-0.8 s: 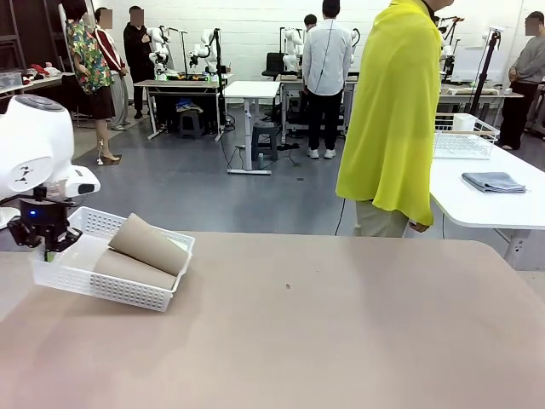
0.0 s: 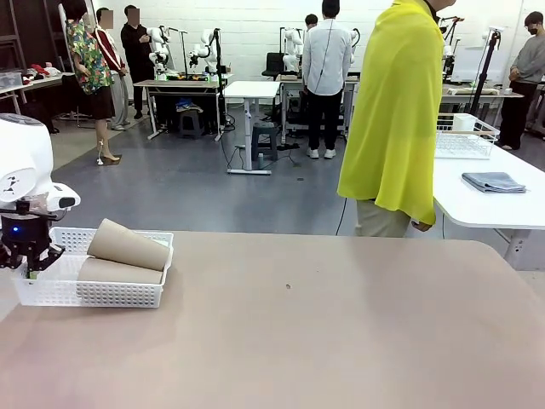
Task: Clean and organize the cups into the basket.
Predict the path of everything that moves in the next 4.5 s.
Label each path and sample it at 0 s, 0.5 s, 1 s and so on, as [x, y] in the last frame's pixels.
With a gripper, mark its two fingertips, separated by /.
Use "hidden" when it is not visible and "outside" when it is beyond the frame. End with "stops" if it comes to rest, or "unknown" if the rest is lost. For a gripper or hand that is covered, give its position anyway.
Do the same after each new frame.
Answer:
robot's left gripper: [42, 281]/[16, 278] [47, 275]/[12, 270] [51, 266]/[7, 261] [54, 245]/[8, 241] [43, 228]/outside [45, 226]/outside outside outside outside outside

